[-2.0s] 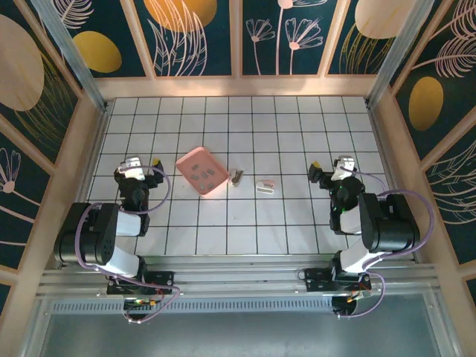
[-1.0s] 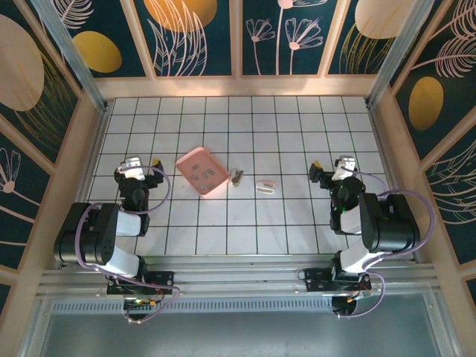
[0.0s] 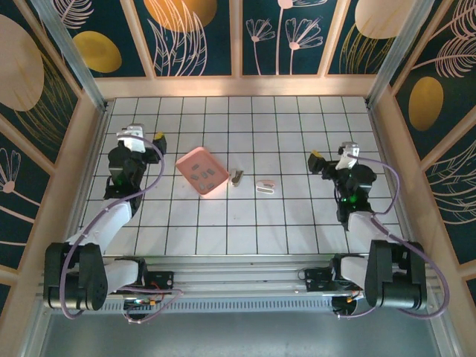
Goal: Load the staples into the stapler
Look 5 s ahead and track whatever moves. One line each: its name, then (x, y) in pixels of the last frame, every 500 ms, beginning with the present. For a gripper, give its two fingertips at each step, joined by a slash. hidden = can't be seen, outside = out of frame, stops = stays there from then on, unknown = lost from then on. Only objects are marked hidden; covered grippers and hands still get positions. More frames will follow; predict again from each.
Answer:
pink and white stapler: (266, 187) (266, 187) (266, 187) (266, 187) (263, 184) (251, 171) (245, 166) (239, 163) stops
robot's left gripper: (136, 133)/(159, 133) (172, 147)/(188, 160) (182, 154)/(193, 171) (183, 158)/(193, 174) (188, 159)/(196, 173) (211, 151)/(220, 161) (224, 160)/(232, 166) (230, 162)/(240, 171) (233, 163)/(239, 169) (235, 163)/(236, 164) (236, 163)/(237, 166)
robot's right gripper: (314, 151)/(339, 150) (279, 179)/(297, 163) (272, 188)/(278, 168) (269, 195)/(271, 178) (269, 192)/(269, 185) (258, 173)/(259, 165) (246, 167)/(247, 159) (243, 166)/(244, 157) (241, 166)/(242, 158) (242, 167)/(243, 156) (257, 171)/(264, 150)

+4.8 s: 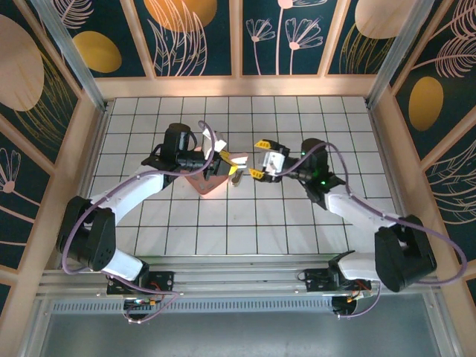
pink and white stapler: (237, 161) (239, 167) (239, 172) (239, 174) (240, 173) (240, 171) (241, 170) (242, 170) (245, 173) (248, 176) (251, 176)
robot's left gripper: (235, 161)/(236, 164) (237, 165)/(238, 170) (237, 169)/(237, 174) (238, 171)/(237, 176) (239, 170)/(238, 175) (239, 170)/(238, 175) (239, 170)/(238, 175) (239, 162)/(238, 176) (239, 158)/(238, 175) (250, 168)/(248, 182) (252, 172)/(251, 179)
robot's right gripper: (250, 168)/(255, 147) (257, 181)/(261, 162) (257, 184)/(259, 167) (248, 185)/(249, 170) (244, 180)/(245, 169) (243, 180)/(244, 168) (243, 180)/(244, 170) (246, 177)/(246, 170) (252, 181)/(254, 175) stops

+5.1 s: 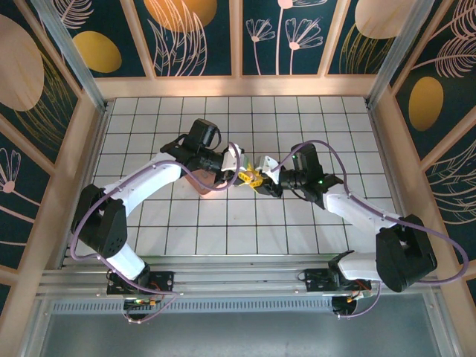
pink and white stapler: (251, 176) (251, 173) (250, 171) (249, 170) (249, 170) (250, 168) (265, 170) (284, 172) (295, 177) (298, 180) (298, 181)
robot's left gripper: (252, 173)/(251, 178) (255, 173)/(254, 176) (253, 165)/(253, 168) (253, 163)/(252, 167) (253, 164)/(252, 167) (252, 162)/(252, 166) (238, 138)/(248, 157) (216, 144)/(234, 150) (218, 158)/(236, 160) (223, 155)/(241, 157) (235, 153)/(253, 153)
robot's right gripper: (250, 184)/(251, 178) (257, 185)/(259, 179) (260, 189)/(264, 178) (260, 185)/(266, 168) (248, 180)/(253, 164) (246, 175)/(247, 169) (261, 169)/(265, 167) (280, 169)/(285, 170) (294, 177)/(299, 178) (292, 178)/(303, 179) (285, 163)/(297, 165)

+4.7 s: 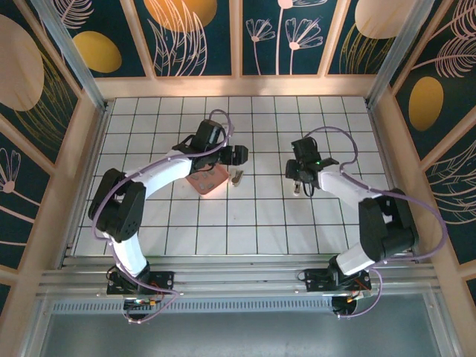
pink tray of staples: (202, 171) (200, 173) (197, 176) (195, 178) stops
robot's left gripper: (228, 153)/(245, 154) (235, 156)/(254, 156) (224, 168)/(244, 168) (225, 173)/(243, 174) (230, 179)/(243, 181) (232, 179)/(238, 180) (234, 165)/(239, 169) (242, 170)/(245, 175) stops
robot's right gripper: (292, 170)/(304, 172) (283, 165)/(295, 167) (283, 166)/(295, 168) (282, 166)/(294, 168) (282, 164)/(294, 166) (283, 163)/(294, 165) (272, 162)/(282, 163) (258, 174)/(264, 172) (250, 174)/(255, 173) stops

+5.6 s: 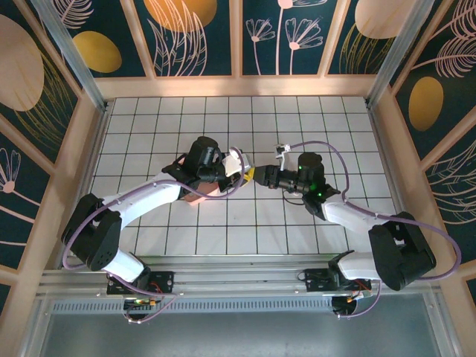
gray and cream stapler: (245, 173) (245, 173) (247, 171) (252, 175) (257, 180) (258, 184) (258, 184) (260, 184) (262, 184) (258, 180) (254, 177)
robot's left gripper: (247, 170)/(249, 176) (246, 169)/(249, 176) (247, 165)/(250, 176) (247, 165)/(252, 184) (255, 171)/(254, 186) (255, 178)/(252, 192) (256, 179)/(254, 191) (257, 180)/(256, 185) (257, 179)/(256, 184) (249, 172)/(248, 175) (247, 170)/(246, 174)
robot's right gripper: (250, 171)/(254, 170) (250, 169)/(253, 169) (252, 168)/(255, 167) (261, 174)/(264, 171) (261, 187)/(262, 181) (260, 191)/(261, 185) (259, 190)/(259, 184) (259, 190)/(260, 184) (266, 192)/(268, 186) (274, 193)/(279, 182) (264, 186)/(271, 171)

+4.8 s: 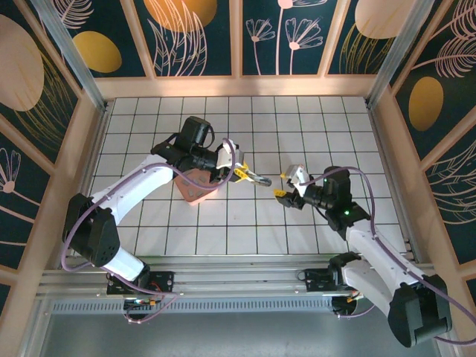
pink tray of staples: (193, 178) (193, 178) (193, 178) (193, 178) (193, 178) (193, 178) (193, 178) (193, 178) (193, 178) (199, 178) (206, 177)
gray and cream stapler: (254, 177) (254, 177) (254, 176) (270, 175) hidden (277, 183) stops
robot's left gripper: (247, 170)/(246, 174) (247, 171)/(246, 174) (248, 168)/(248, 174) (225, 137)/(241, 155) (196, 152)/(219, 150) (194, 158)/(216, 151) (193, 162)/(214, 155) (194, 167)/(210, 158) (179, 172)/(199, 158) (166, 174)/(187, 160) (178, 175)/(197, 164)
robot's right gripper: (273, 190)/(281, 177) (254, 185)/(259, 170) (250, 180)/(252, 174) (268, 172)/(273, 171) (278, 174)/(283, 176) (275, 175)/(281, 176) (273, 176)/(283, 179) (274, 160)/(284, 162) (256, 157)/(269, 158) (247, 154)/(260, 153) (248, 154)/(260, 154)

